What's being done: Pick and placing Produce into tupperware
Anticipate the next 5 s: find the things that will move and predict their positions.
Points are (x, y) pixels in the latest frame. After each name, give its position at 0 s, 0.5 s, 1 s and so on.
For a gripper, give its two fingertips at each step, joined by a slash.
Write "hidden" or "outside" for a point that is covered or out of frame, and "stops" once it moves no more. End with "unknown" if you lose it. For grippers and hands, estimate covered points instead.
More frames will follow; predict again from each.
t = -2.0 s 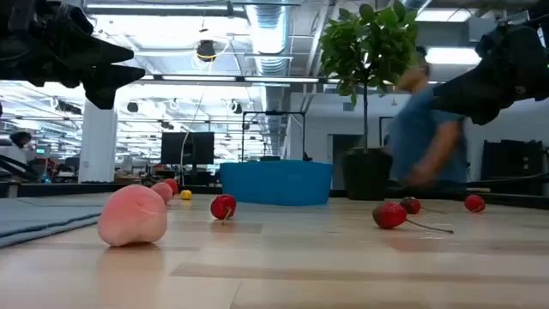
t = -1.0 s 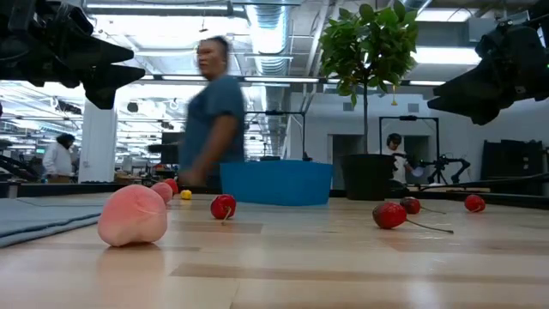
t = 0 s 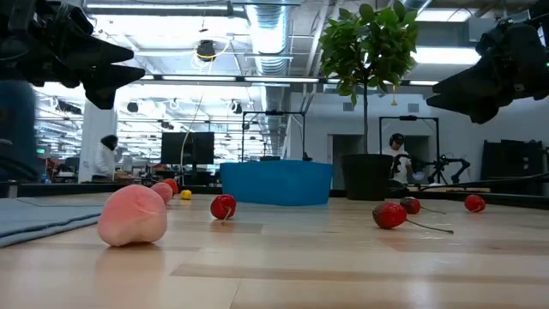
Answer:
red cherry: (474, 203) (474, 203) (474, 203) (474, 203) (474, 203) (474, 203) (474, 203) (474, 203) (475, 203) (475, 203) (446, 189)
robot's right gripper: (434, 89)/(428, 102) (431, 66)/(426, 81) (438, 68)/(428, 83) (429, 118)/(419, 126) (433, 134)/(418, 136) (477, 189)/(448, 177) (482, 208)/(451, 196) (473, 205)/(458, 200) (492, 213)/(476, 208) (483, 212)/(483, 211) (438, 195)/(438, 195)

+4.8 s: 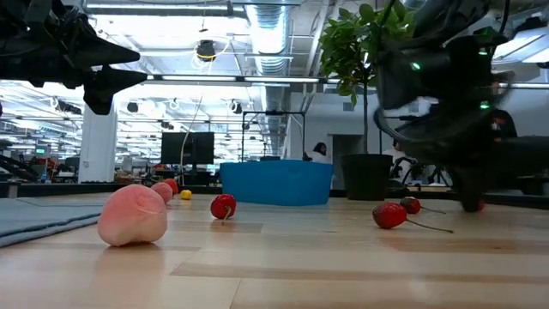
red cherry: (474, 203) (403, 167) (390, 111) (381, 61) (388, 42) (365, 59) (326, 100) hidden hidden hidden hidden
robot's left gripper: (146, 78)/(139, 62) (146, 78)/(140, 62) (148, 77)/(142, 63) (148, 80)/(145, 66) stops
robot's right gripper: (465, 208)/(464, 207) (392, 159)/(392, 159) (370, 64)/(370, 64) (386, 33)/(386, 33) (400, 11)/(400, 12) (378, 37)/(378, 37) (307, 91)/(307, 91) (264, 135)/(264, 135) (272, 163)/(272, 163) (273, 164)/(275, 166) (259, 124)/(262, 127)

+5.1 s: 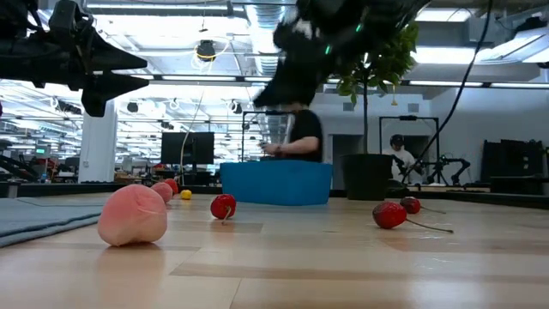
robot's left gripper: (148, 83)/(147, 68) (148, 82)/(145, 66) (148, 79)/(142, 63) (144, 69)/(133, 56) (145, 84)/(134, 70) (163, 96)/(153, 80) (212, 131)/(199, 124) (243, 147)/(217, 158) (244, 159)/(214, 177) (241, 185)/(206, 206) (240, 205)/(214, 219)
robot's right gripper: (258, 98)/(260, 102) outside outside (447, 41)/(435, 50) (437, 71)/(427, 77) (437, 91)/(427, 96) (443, 93)/(433, 99) (444, 98)/(434, 104) stops

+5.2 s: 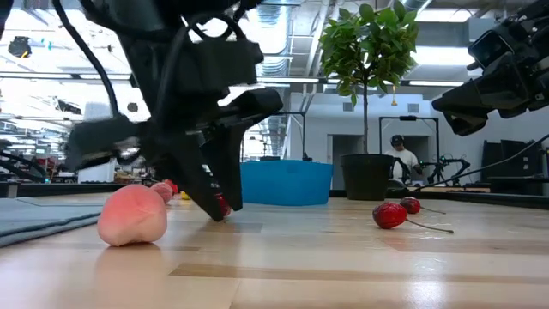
red cherry: (220, 206) (199, 205) (247, 161) (213, 67) (159, 38) (148, 45) (162, 38) (168, 35) (201, 73) (229, 111) (257, 146)
robot's left gripper: (237, 208)/(223, 216) (231, 215)/(231, 215) (288, 171)/(288, 171) (244, 44)/(244, 44) (174, 19)/(174, 19) (166, 35)/(166, 35) (170, 38)/(170, 38) (179, 26)/(179, 26) (217, 68)/(217, 68) (243, 106)/(243, 106) (274, 152)/(274, 152)
robot's right gripper: (444, 99)/(435, 106) (444, 99)/(435, 106) (444, 99)/(434, 106) (445, 105)/(435, 111) (434, 57)/(425, 63) (411, 70)/(406, 75) (406, 101)/(402, 106) (409, 103)/(404, 107) (409, 103)/(404, 108) (410, 107)/(405, 112) (413, 113)/(407, 117)

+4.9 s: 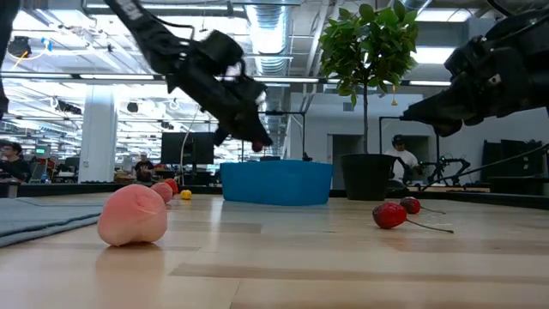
robot's left gripper: (270, 146)/(270, 146) (266, 163)/(266, 163) (262, 176)/(263, 176) (277, 163)/(283, 160) (275, 63)/(277, 57) (198, 16)/(194, 7) (163, 28)/(156, 21) (143, 36)/(134, 29) (145, 52)/(136, 46) (147, 56)/(139, 50) (147, 57)/(139, 51)
robot's right gripper: (411, 111)/(406, 115) (416, 111)/(410, 116) (415, 108)/(409, 113) (415, 109)/(409, 114) (417, 109)/(411, 115) (419, 73)/(411, 79) (421, 65)/(412, 71) (421, 68)/(413, 73) (427, 53)/(417, 61) (435, 66)/(424, 75) (487, 104)/(463, 121)

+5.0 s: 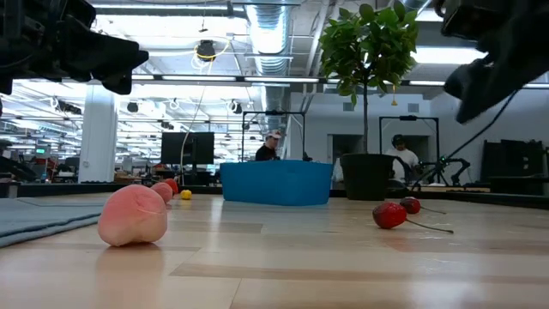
purple grape bunch: hidden hidden hidden hidden hidden hidden (510, 77) (438, 18) (411, 2) (418, 18) (430, 31)
robot's left gripper: (147, 57)/(139, 51) (147, 62)/(139, 56) (147, 62)/(138, 56) (147, 64)/(138, 59) (147, 64)/(138, 59) (146, 65)/(137, 59) (146, 64)/(138, 58) (151, 69)/(145, 64) stops
robot's right gripper: (487, 104)/(463, 121) outside outside outside outside outside outside/(523, 141) outside/(407, 34) outside/(377, 3) (409, 20)/(399, 39) (420, 41)/(412, 59)

